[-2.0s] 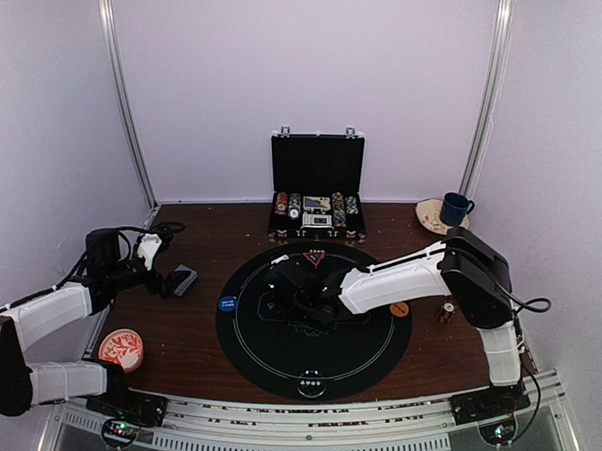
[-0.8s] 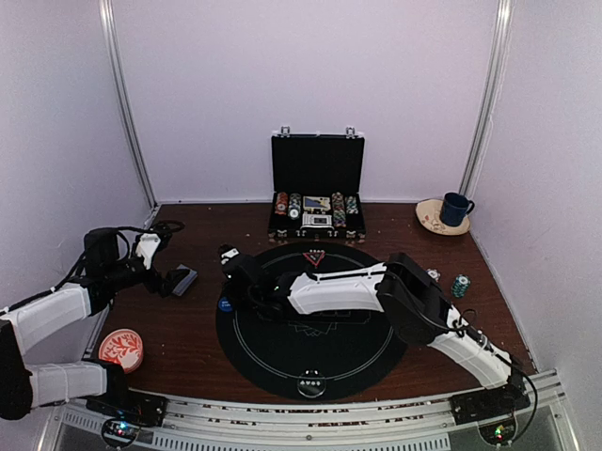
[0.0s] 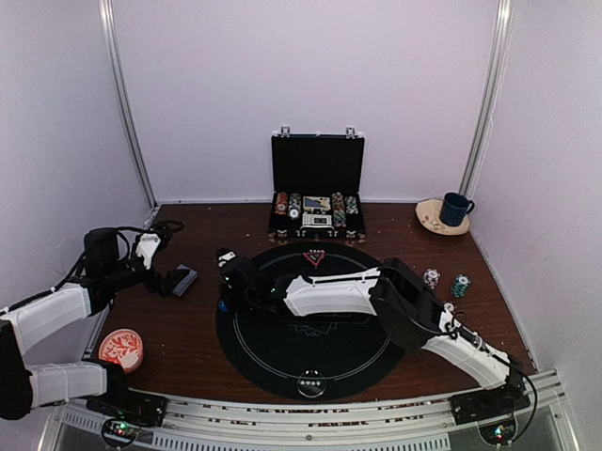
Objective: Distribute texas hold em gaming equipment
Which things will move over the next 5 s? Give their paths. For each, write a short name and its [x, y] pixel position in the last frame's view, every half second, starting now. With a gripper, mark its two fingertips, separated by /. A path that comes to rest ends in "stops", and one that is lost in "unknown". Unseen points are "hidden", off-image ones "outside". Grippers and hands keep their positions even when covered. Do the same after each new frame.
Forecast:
robot's right gripper: [225, 287]/[237, 281] [224, 289]/[236, 282] [223, 289]/[238, 282] [222, 291]/[240, 282] [226, 286]/[246, 275] [227, 291]/[249, 279] [230, 295]/[252, 283] [230, 292]/[252, 280] [229, 292]/[251, 280] [245, 268]/[280, 249] [366, 261]/[403, 251]

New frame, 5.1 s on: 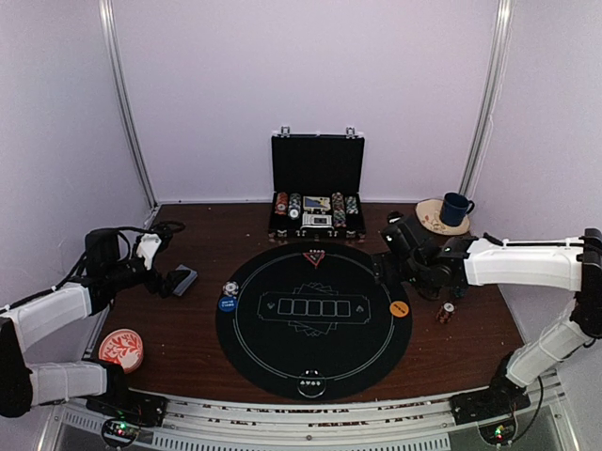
robot's right gripper: [377, 263]/[414, 254] [420, 261]/[456, 264] [424, 270]/[455, 276] [416, 270]/[446, 275] [415, 271]/[442, 275] [419, 269]/[443, 274] [421, 271]/[441, 275] [423, 271]/[440, 274] [424, 271]/[439, 274] [426, 270]/[439, 273] [419, 262]/[433, 264]

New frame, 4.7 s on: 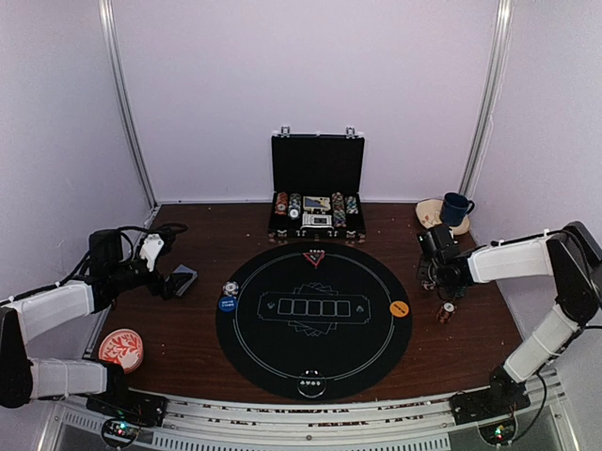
robot's right gripper: [428, 265]/[441, 268] [396, 266]/[411, 266] [306, 307]/[321, 300] [266, 359]/[279, 347] [268, 377]/[279, 362] [278, 389]/[287, 374] [278, 390]/[286, 375] [277, 396]/[293, 365] [322, 304]/[360, 282] [413, 257]/[450, 258] [420, 265]/[451, 269]

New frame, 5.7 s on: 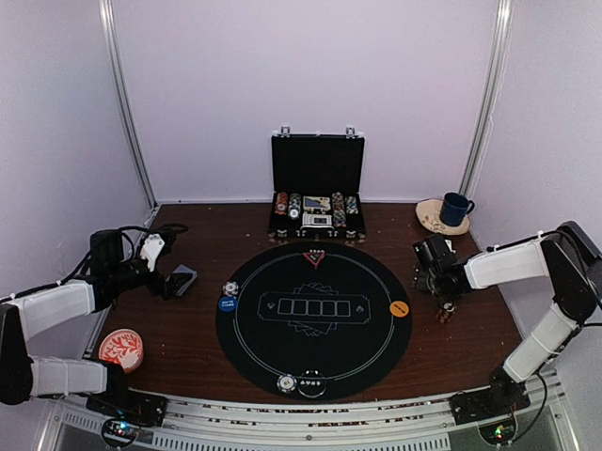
robot's right gripper: [422, 274]/[447, 279] [421, 275]/[444, 279] [422, 276]/[444, 280] [423, 279]/[441, 282] [424, 279]/[439, 281] [425, 278]/[438, 280] [422, 273]/[435, 275] [398, 281]/[412, 281] [394, 316]/[410, 315] [399, 326]/[414, 325] [396, 329]/[410, 327]

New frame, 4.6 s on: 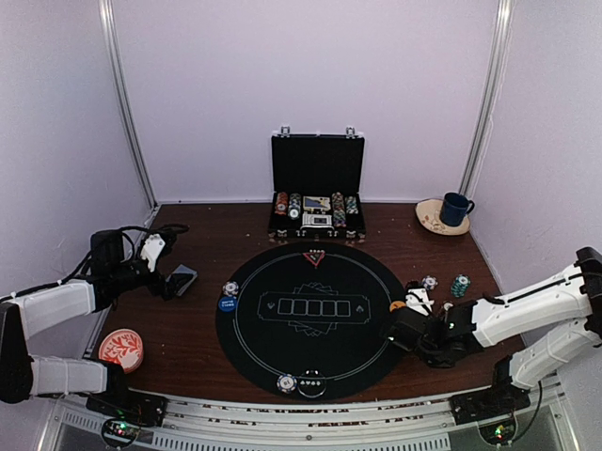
robot's right gripper: [398, 327]/[413, 326] [395, 328]/[410, 327] [394, 324]/[408, 323] [393, 321]/[408, 320] [391, 320]/[416, 318] [389, 285]/[427, 284] [435, 261]/[471, 268] [452, 265]/[484, 276] [455, 269]/[480, 280] [453, 275]/[476, 283] [454, 278]/[473, 285]

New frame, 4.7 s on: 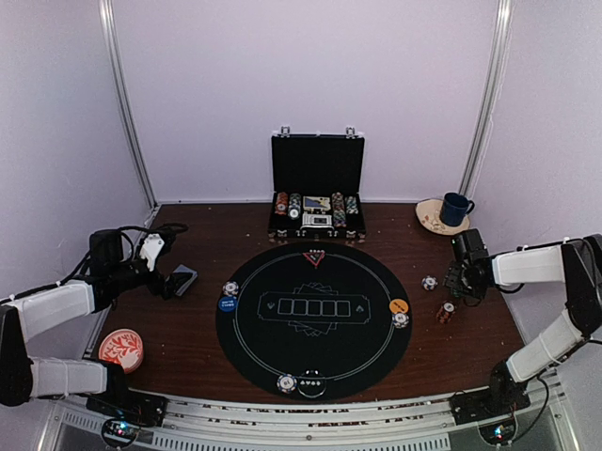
robot's right gripper: [453, 278]/[474, 286] [455, 278]/[472, 285] [456, 279]/[470, 284] [457, 277]/[469, 282] [444, 271]/[457, 274] [358, 238]/[373, 238] [274, 251]/[288, 248] [252, 268]/[265, 263] [242, 272]/[254, 266] [240, 276]/[252, 271] [237, 276]/[252, 270]

